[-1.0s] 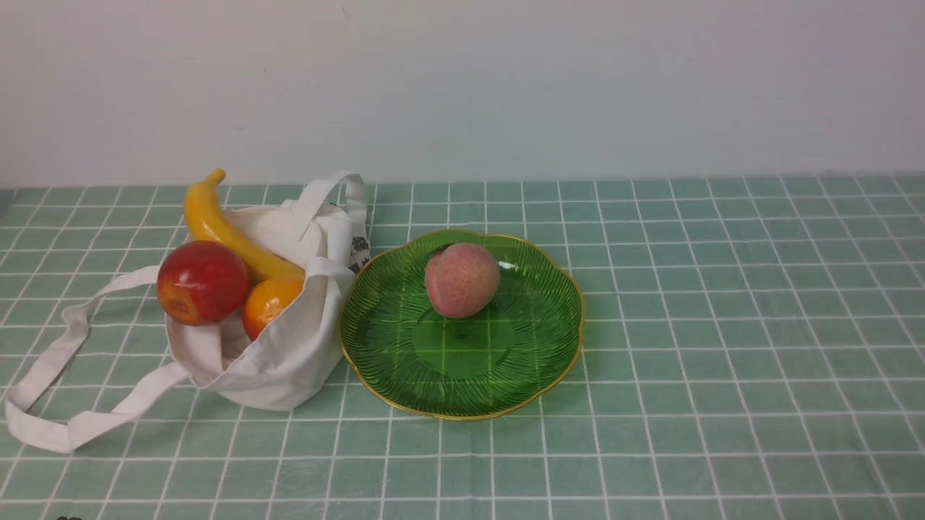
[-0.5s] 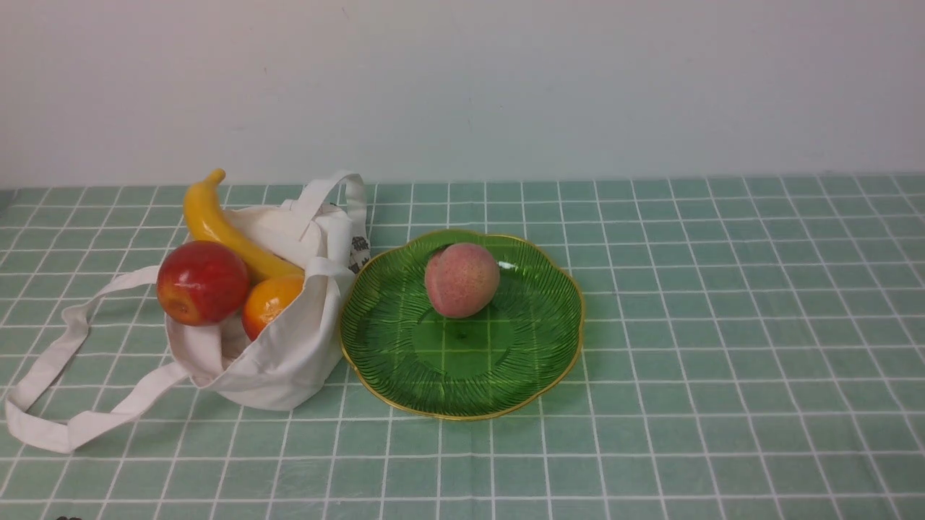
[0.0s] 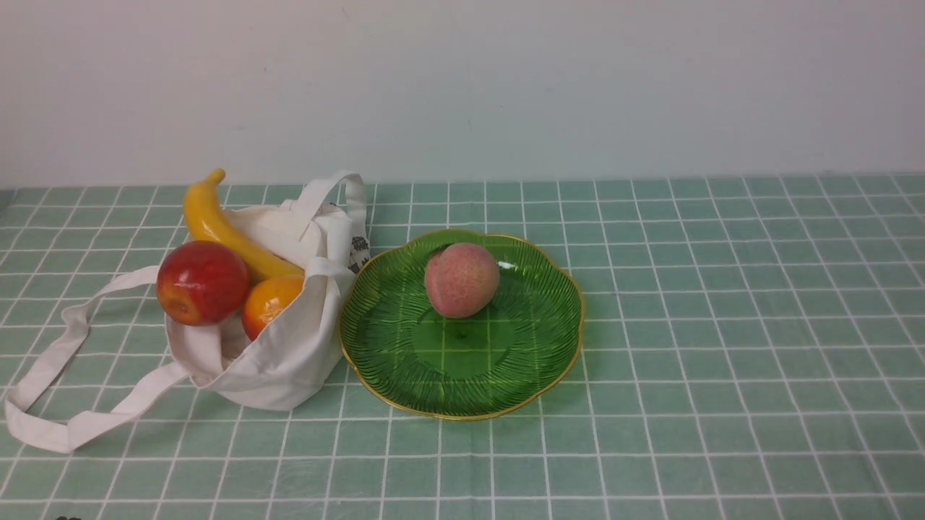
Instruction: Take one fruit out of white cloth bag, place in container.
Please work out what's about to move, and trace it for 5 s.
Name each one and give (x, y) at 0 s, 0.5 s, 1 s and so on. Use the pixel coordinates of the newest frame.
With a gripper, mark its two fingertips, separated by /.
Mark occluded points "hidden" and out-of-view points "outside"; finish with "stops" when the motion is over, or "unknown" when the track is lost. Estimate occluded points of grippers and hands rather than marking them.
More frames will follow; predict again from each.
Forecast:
red apple: (202, 283) (202, 283) (202, 283) (202, 283) (202, 283) (204, 287) (207, 295) (188, 263) (205, 230) (462, 311) (500, 324)
robot's left gripper: outside outside (148, 507)/(148, 507) (191, 506)/(191, 506) (102, 346)/(119, 345) (121, 255)/(207, 263) (172, 273)/(246, 283) (169, 273)/(234, 282) (152, 217)/(231, 218) (414, 295)/(480, 309) (469, 309)/(529, 326)

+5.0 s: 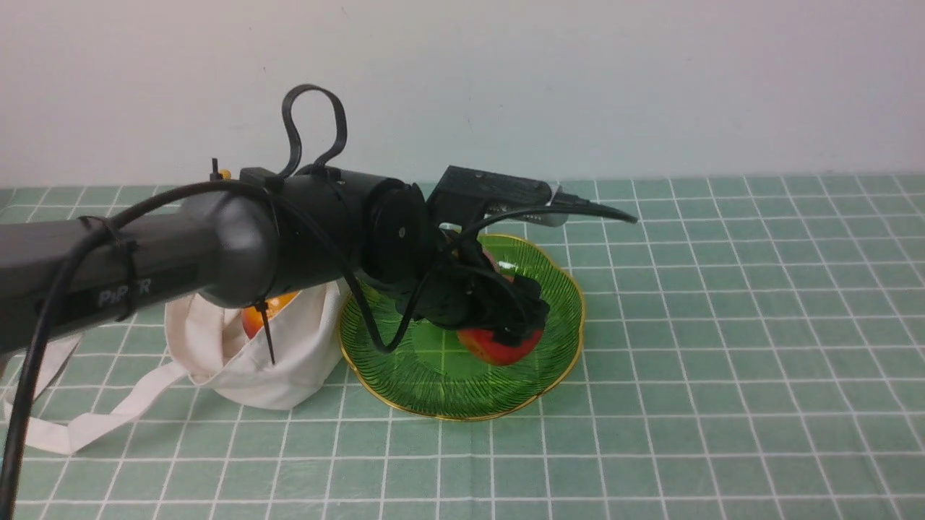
red apple: (500, 324) (496, 343) stops
robot's left gripper: (469, 309)/(529, 326) (464, 310)/(533, 331) (443, 227)/(475, 236) (368, 150)/(368, 150) (189, 297)/(189, 297) (114, 411)/(114, 411) (141, 464)/(141, 464) (96, 483)/(96, 483) outside outside outside

